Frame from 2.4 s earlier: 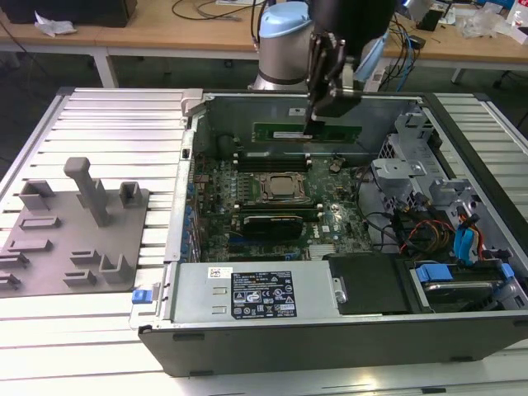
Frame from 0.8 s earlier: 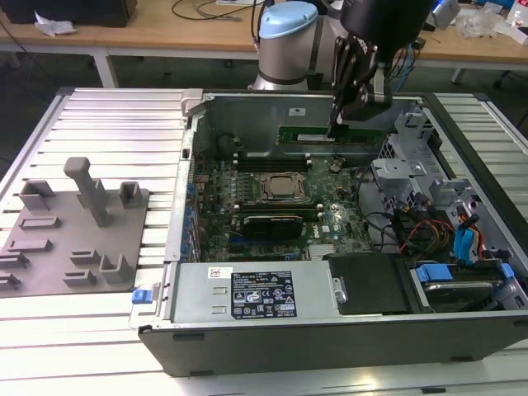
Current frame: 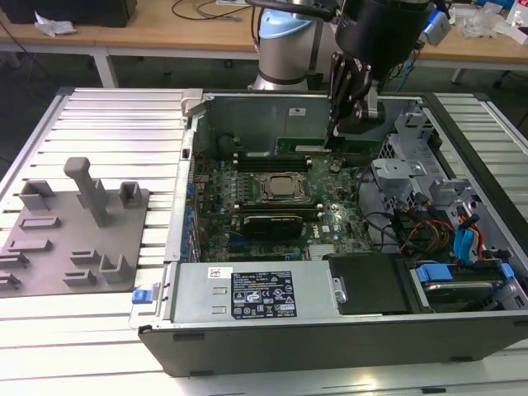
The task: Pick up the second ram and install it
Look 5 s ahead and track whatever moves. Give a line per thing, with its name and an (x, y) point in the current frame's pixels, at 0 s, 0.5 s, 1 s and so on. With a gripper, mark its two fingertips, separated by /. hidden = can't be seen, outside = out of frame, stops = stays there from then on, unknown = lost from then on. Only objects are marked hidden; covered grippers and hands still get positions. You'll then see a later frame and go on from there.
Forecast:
green RAM stick: (328, 146) (326, 151) (325, 154) (324, 157) (324, 160) (320, 164) (316, 168) (311, 170) (306, 169) stops
black robot gripper: (332, 148)/(332, 144) (331, 152)/(330, 148) (330, 156)/(329, 152) (329, 159)/(328, 155) (329, 162)/(328, 158) (325, 166)/(324, 162) (320, 170)/(319, 166) (315, 171)/(314, 167) (310, 171)/(309, 167) stops

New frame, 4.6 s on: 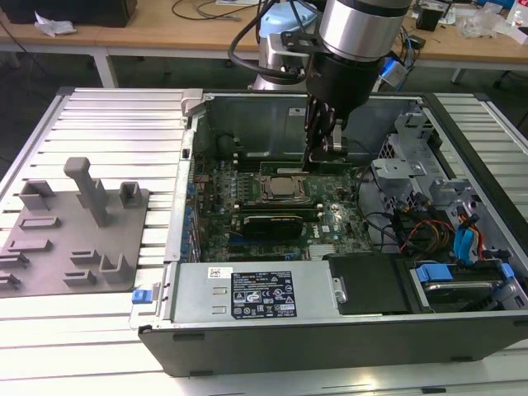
green RAM stick: (305, 169) (304, 170) (303, 171) (303, 175) (302, 179) (302, 183) (300, 186) (297, 184) (293, 184) (291, 187) (290, 189)
black robot gripper: (309, 171)/(309, 167) (309, 172)/(308, 168) (308, 174)/(307, 170) (307, 177)/(306, 173) (306, 180)/(306, 176) (306, 185)/(305, 181) (304, 188)/(304, 184) (300, 186)/(300, 182) (297, 186)/(297, 182) (294, 189)/(294, 184) (293, 191)/(293, 186)

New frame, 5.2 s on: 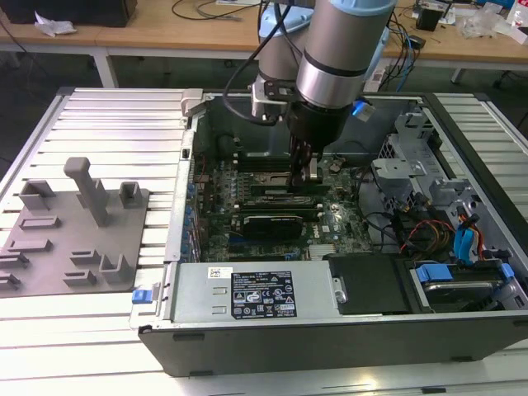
green RAM stick: (290, 190) (289, 194) (288, 196) (283, 199) (280, 201) stops
black robot gripper: (293, 191)/(293, 187) (292, 195)/(292, 191) (291, 197)/(291, 193) (286, 199)/(286, 196) (283, 201)/(283, 198) stops

